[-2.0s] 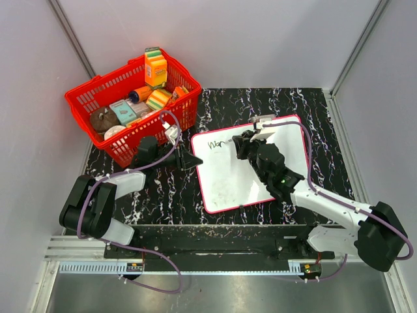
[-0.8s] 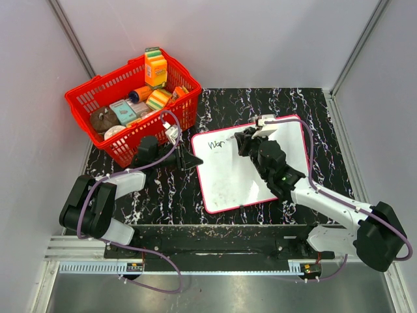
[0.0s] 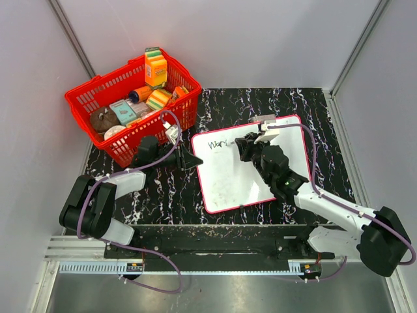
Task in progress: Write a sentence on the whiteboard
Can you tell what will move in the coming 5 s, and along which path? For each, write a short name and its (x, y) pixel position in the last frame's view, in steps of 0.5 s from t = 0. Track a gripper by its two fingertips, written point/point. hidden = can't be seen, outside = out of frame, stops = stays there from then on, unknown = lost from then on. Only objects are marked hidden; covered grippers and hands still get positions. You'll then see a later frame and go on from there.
whiteboard marker: (238, 140) (239, 138) (239, 135) (240, 136) (241, 138) (241, 136) (242, 134) (244, 135) (246, 137) (248, 135) (244, 132)
robot's right gripper: (239, 139)/(239, 139) (239, 136)/(239, 136) (241, 133)/(242, 133) (242, 135)/(242, 135) (243, 139)/(243, 139) (241, 135)/(241, 134) (243, 133)/(243, 133) (245, 135)/(245, 135) (246, 137)/(246, 137) (249, 133)/(249, 133) (245, 131)/(245, 131)

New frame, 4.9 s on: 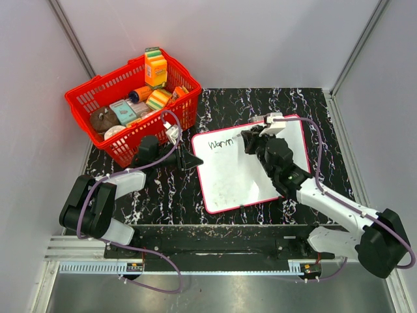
robot's right gripper: (245, 131)/(245, 131) (246, 131)/(246, 131) (249, 131)/(249, 131) (251, 129)/(251, 129) (248, 129)/(248, 129) (247, 130)/(247, 130) (248, 134)/(248, 134) (250, 137)/(250, 137) (250, 137)/(250, 137) (253, 129)/(253, 129) (251, 124)/(251, 124)

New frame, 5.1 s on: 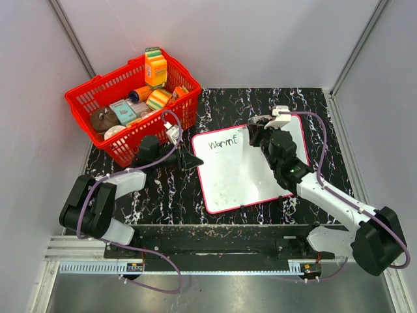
whiteboard marker: (250, 125) (251, 129) (252, 135) (253, 137) (253, 135) (253, 133) (254, 134) (257, 136) stops
robot's right gripper: (251, 124)/(251, 124) (252, 128)/(253, 128) (254, 136)/(254, 136) (254, 137)/(254, 137) (253, 133)/(253, 133) (254, 131)/(255, 131) (256, 133)/(256, 133) (257, 137)/(257, 137) (262, 134)/(262, 134) (262, 136)/(263, 136) (259, 135)/(259, 135)

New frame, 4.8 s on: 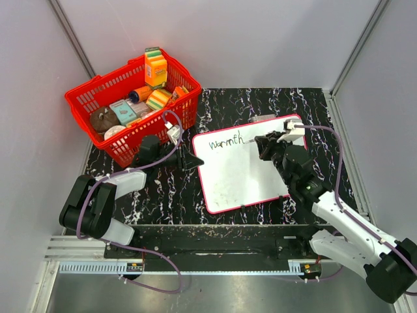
whiteboard marker: (258, 138) (263, 132) (266, 130) (266, 129) (267, 129) (267, 133) (266, 134) (265, 128) (266, 125) stops
robot's right gripper: (259, 137)/(259, 137) (264, 130)/(264, 130) (268, 128)/(268, 128) (268, 127)/(268, 127) (268, 128)/(268, 128) (267, 131)/(267, 131) (267, 134)/(267, 134) (267, 124)/(268, 124) (267, 124)/(268, 125) (272, 122)/(272, 122) (270, 126)/(270, 126)

